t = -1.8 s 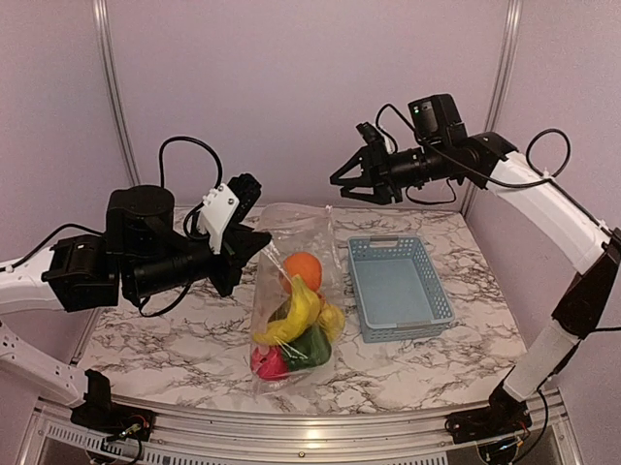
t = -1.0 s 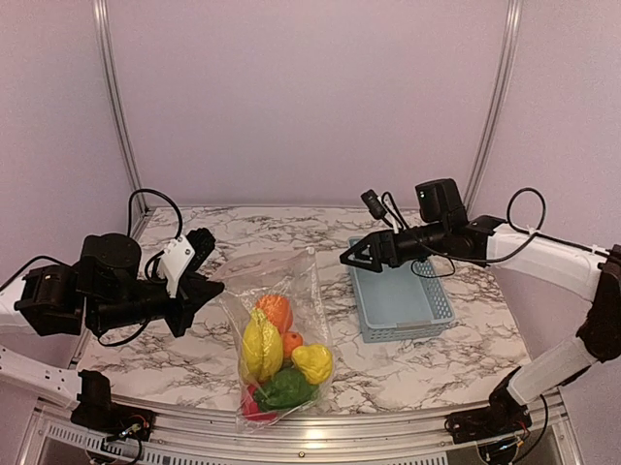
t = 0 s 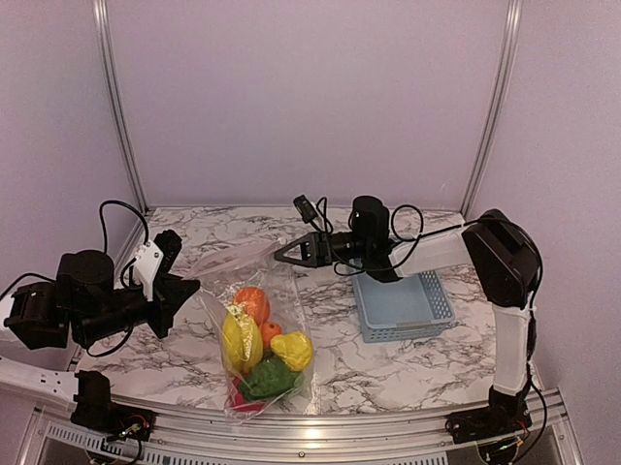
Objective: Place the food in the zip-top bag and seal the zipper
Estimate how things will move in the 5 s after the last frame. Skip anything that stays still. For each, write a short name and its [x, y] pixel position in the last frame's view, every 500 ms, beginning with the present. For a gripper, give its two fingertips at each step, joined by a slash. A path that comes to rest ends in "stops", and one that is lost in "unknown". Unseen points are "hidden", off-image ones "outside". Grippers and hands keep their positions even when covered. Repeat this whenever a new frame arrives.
clear zip-top bag of toy food: [255, 326] [261, 287] [282, 258] [293, 270] [295, 282] [302, 286] [300, 287] [299, 287] [298, 286] [294, 287] [285, 294]
robot's left gripper: [197, 284]/[197, 284] [176, 271]/[177, 272] [172, 237]/[202, 259] [271, 221]/[304, 257] [288, 230]/[297, 242] [303, 254]/[304, 255] [290, 245]/[293, 250] [289, 244]/[289, 245] [288, 243]/[288, 244] [281, 242]/[281, 243] [276, 205]/[288, 221]
robot's right gripper: [277, 257]/[275, 257] [277, 253]/[277, 253] [292, 212]/[292, 212] [308, 221]/[308, 221] [315, 225]/[315, 225] [314, 236]/[318, 230] [312, 232]/[312, 231] [312, 234]/[312, 234] [309, 227]/[310, 226] [304, 237]/[304, 237] [292, 237]/[292, 237]

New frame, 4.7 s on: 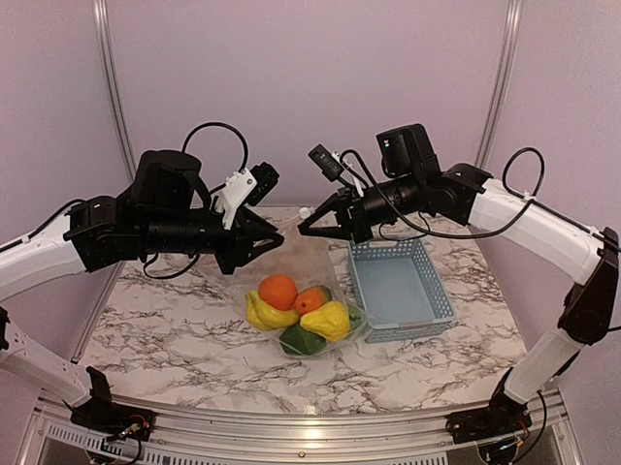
robot's left gripper: [276, 232]/[282, 240] [288, 207]/[299, 223] [289, 212]/[298, 223] [293, 220]/[297, 226] [296, 224]/[299, 229] [295, 220]/[299, 226] [296, 222]/[297, 224] [283, 232]/[285, 234] [261, 246]/[262, 248] [240, 263]/[241, 266] [225, 273]/[227, 275]
robot's right gripper: [300, 231]/[300, 231] [291, 237]/[291, 237] [292, 238]/[292, 238] [292, 238]/[292, 238] [292, 239]/[292, 239] [292, 239]/[292, 239] [292, 239]/[292, 239] [309, 228]/[309, 228] [321, 222]/[321, 222] [330, 222]/[330, 222] [331, 222]/[331, 222]

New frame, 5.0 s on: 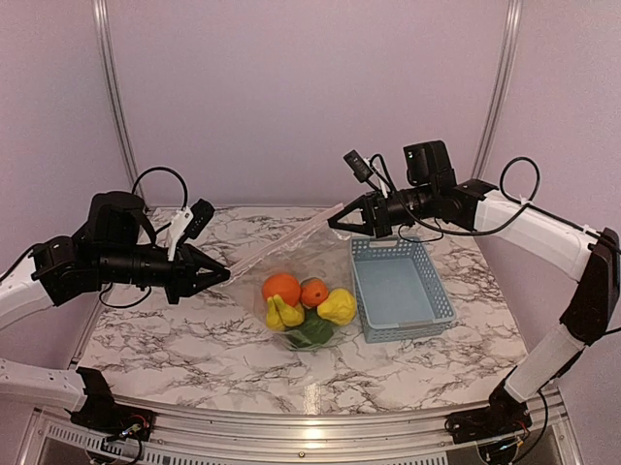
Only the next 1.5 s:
clear zip-top bag of toy food: [295, 281] [299, 277] [282, 260] [265, 257]
robot's left gripper: [226, 273]/[228, 275] [226, 265]/[228, 267] [225, 195]/[228, 197] [181, 195]/[212, 211]
robot's right gripper: [331, 222]/[331, 222] [329, 218]/[329, 218] [316, 176]/[316, 176] [343, 190]/[356, 182]

